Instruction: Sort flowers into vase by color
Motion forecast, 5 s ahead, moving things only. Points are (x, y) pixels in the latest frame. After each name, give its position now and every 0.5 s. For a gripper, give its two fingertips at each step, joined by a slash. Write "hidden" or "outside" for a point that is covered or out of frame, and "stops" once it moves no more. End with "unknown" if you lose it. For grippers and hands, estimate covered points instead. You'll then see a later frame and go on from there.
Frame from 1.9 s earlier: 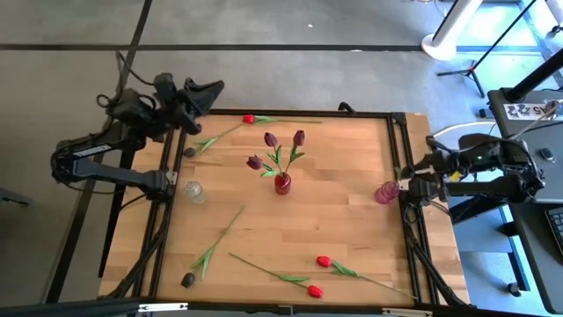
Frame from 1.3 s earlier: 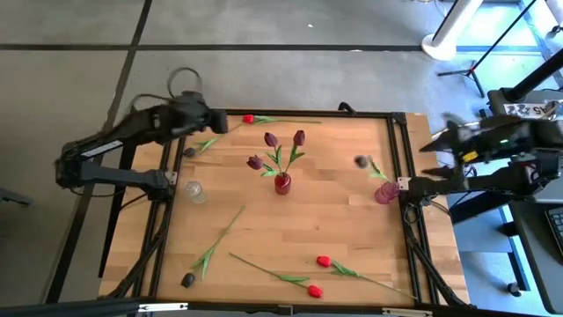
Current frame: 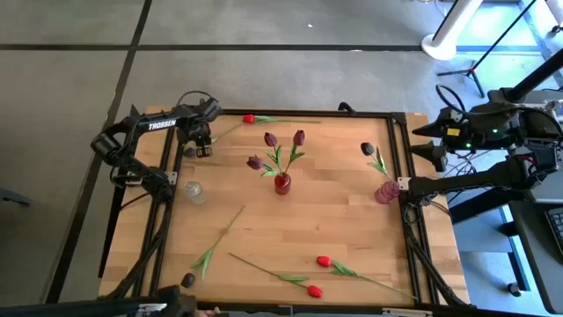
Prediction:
black tulip: (209, 142) (209, 142) (210, 122) (211, 103) (231, 74) (261, 69) (279, 84) (282, 90) (284, 92) (315, 86) (360, 94)
robot's left gripper: (207, 141)/(206, 138) (204, 148)/(204, 144) (200, 149)/(199, 148) (208, 118)/(208, 118) (221, 55)/(221, 55) (256, 53)/(256, 53) (282, 79)/(282, 79) (283, 85)/(283, 85) (284, 88)/(284, 89) (270, 97)/(270, 109) (248, 116)/(245, 128)
robot's right gripper: (404, 150)/(411, 134) (404, 148)/(413, 135) (405, 149)/(413, 138) (402, 156)/(406, 137) (378, 144)/(383, 123) (333, 117)/(339, 97) (309, 104)/(315, 86) (287, 104)/(294, 85) (286, 94)/(287, 90) (312, 80)/(312, 79) (354, 99)/(354, 98)

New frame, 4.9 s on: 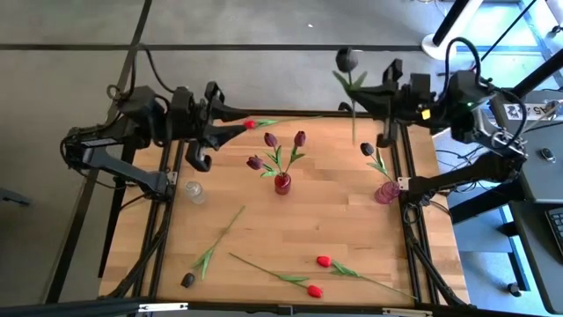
black tulip: (350, 85) (398, 126) (399, 140) (400, 155) (406, 158) (413, 150) (412, 140) (409, 132) (420, 132) (419, 127) (410, 132)
robot's left gripper: (249, 116)/(246, 129) (247, 116)/(244, 129) (256, 117)/(254, 130) (258, 118)/(256, 130) (265, 144)/(261, 155) (273, 148)/(269, 160) (273, 146)/(271, 157) (274, 142)/(272, 153) (274, 139)/(272, 151) (274, 140)/(272, 152) (274, 144)/(273, 155)
robot's right gripper: (350, 92)/(350, 92) (399, 126)/(399, 126) (412, 155)/(412, 155) (402, 160)/(402, 160) (401, 157)/(401, 157) (402, 158)/(402, 158) (405, 144)/(405, 144) (407, 136)/(407, 136) (419, 137)/(419, 137) (416, 132)/(417, 131) (405, 135)/(405, 135)

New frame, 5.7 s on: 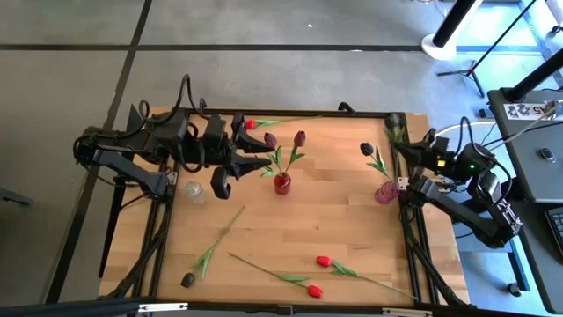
black tulip: (395, 144) (399, 158) (400, 163) stops
black tulip: (209, 252) (209, 252) (209, 252) (209, 252) (209, 252) (209, 252) (209, 252) (208, 251) (219, 239) (250, 215) (281, 190)
robot's left gripper: (273, 151)/(271, 162) (274, 149)/(271, 161) (285, 151)/(284, 162) (287, 157)/(287, 168) (238, 195)/(238, 197) (204, 227)/(209, 231) (198, 258)/(205, 264) (193, 265)/(198, 272) (189, 253)/(189, 254) (240, 201)/(240, 201) (270, 169)/(270, 169)
robot's right gripper: (394, 145)/(394, 145) (404, 163)/(406, 158) (425, 170)/(426, 161) (439, 138)/(443, 131) (435, 112)/(440, 108) (434, 108)/(440, 104) (434, 109)/(441, 104) (428, 115)/(435, 109) (424, 114)/(429, 108) (401, 123)/(401, 116) (377, 140)/(373, 138)

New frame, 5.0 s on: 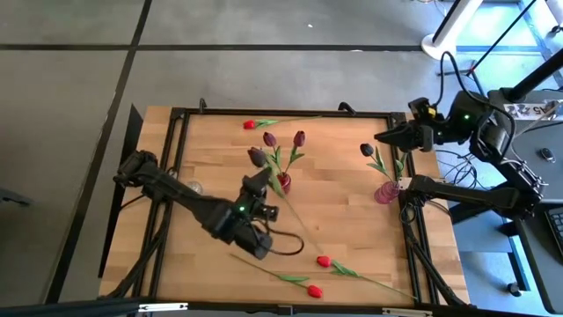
black tulip: (281, 190) (291, 189) (328, 169) (332, 137) (332, 114) (331, 111) (385, 113) (421, 147) (417, 167) (418, 170) (413, 179)
robot's left gripper: (270, 169)/(270, 169) (279, 163)/(279, 163) (322, 135)/(322, 135) (334, 108)/(334, 109) (331, 88)/(331, 88) (334, 88)/(334, 90) (283, 44)/(292, 54) (299, 85)/(306, 94) (297, 93)/(306, 102) (297, 102)/(306, 110) (306, 130)/(311, 142)
robot's right gripper: (377, 140)/(373, 138) (372, 139)/(368, 139) (351, 125)/(348, 129) (348, 113)/(345, 123) (325, 99)/(323, 108) (325, 97)/(325, 98) (361, 83)/(361, 83) (414, 151)/(414, 151) (414, 168)/(414, 167) (413, 168)/(413, 167) (405, 185)/(405, 178)

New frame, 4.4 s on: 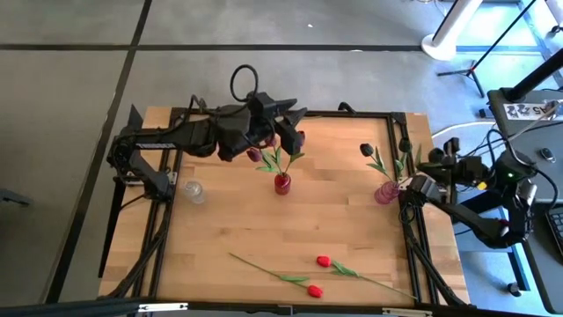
black tulip: (419, 168) (413, 178) (413, 184) stops
red tulip: (285, 277) (285, 277) (285, 277) (285, 277) (285, 277) (285, 276) (288, 269) (289, 251) (268, 207) (203, 154) (190, 160)
robot's left gripper: (297, 100)/(305, 108) (306, 121)/(311, 133) (297, 181)/(300, 193) (292, 242)/(292, 256) (298, 273)/(296, 284) (294, 275)/(292, 286) (298, 268)/(297, 279) (299, 264)/(299, 265) (274, 194)/(274, 194) (204, 149)/(204, 149) (193, 178)/(193, 178)
robot's right gripper: (416, 166)/(416, 166) (405, 180)/(405, 176) (417, 189)/(417, 173) (421, 159)/(423, 144) (420, 153)/(422, 140) (419, 153)/(422, 140) (419, 151)/(423, 138) (419, 151)/(422, 138) (419, 153)/(421, 139) (419, 147)/(424, 132) (423, 132)/(433, 123)

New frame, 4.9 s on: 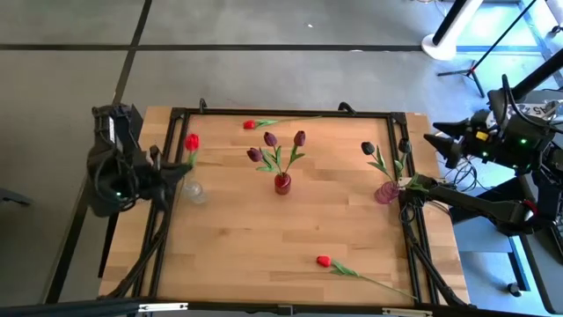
red tulip: (190, 159) (188, 161) (187, 160) (189, 160) (193, 165) (196, 171) stops
robot's left gripper: (193, 166)/(193, 166) (198, 185)/(198, 185) (188, 160)/(188, 161) (194, 162)/(194, 164) (186, 164)/(184, 169) (189, 132)/(190, 138) (239, 106)/(243, 110) (259, 73)/(265, 73) (269, 100)/(277, 101) (261, 115)/(268, 118) (259, 126)/(264, 129)
robot's right gripper: (422, 135)/(430, 125) (425, 129)/(435, 121) (424, 130)/(435, 122) (425, 128)/(436, 121) (425, 128)/(436, 121) (424, 128)/(433, 120) (425, 126)/(431, 115) (421, 135)/(429, 124) (422, 126)/(432, 116) (408, 120)/(419, 111) (397, 116)/(409, 108)

